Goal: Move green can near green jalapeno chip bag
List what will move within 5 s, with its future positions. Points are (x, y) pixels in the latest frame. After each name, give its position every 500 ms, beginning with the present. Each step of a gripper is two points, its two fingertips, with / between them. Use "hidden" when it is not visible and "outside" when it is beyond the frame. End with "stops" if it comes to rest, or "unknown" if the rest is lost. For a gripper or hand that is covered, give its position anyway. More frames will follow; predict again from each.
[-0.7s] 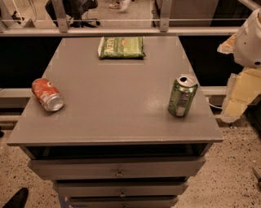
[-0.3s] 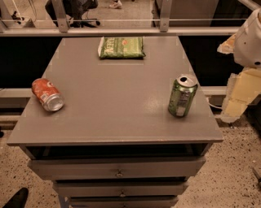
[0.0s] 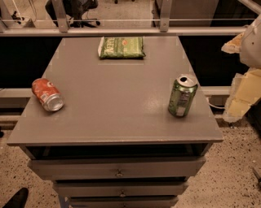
green soda can: (182, 96) (182, 96) (182, 96) (182, 96) (182, 95) (183, 91) (188, 80) (191, 72) (188, 69) (181, 63) (172, 52)
robot gripper: (229, 119)/(223, 49) (220, 117)/(222, 53) (207, 112)/(216, 56) (191, 106)/(206, 59) (180, 106)/(195, 66) (173, 101)/(187, 68) (176, 86)/(188, 63) (178, 75)/(189, 58) (175, 72)/(186, 55) (169, 66)/(179, 50) (161, 54)/(170, 40)

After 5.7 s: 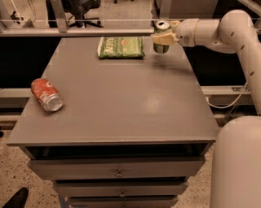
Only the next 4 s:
green soda can: (162, 37) (164, 33) (165, 35) (165, 39) (161, 41) (158, 42) (157, 42) stops
robot gripper: (152, 38)/(160, 26) (154, 34)/(162, 22) (155, 35)/(164, 24) (155, 38)/(164, 28) (152, 39)/(160, 29) (148, 40)/(157, 30) (146, 40)/(156, 31) (144, 46)/(153, 30) (143, 50)/(152, 28)

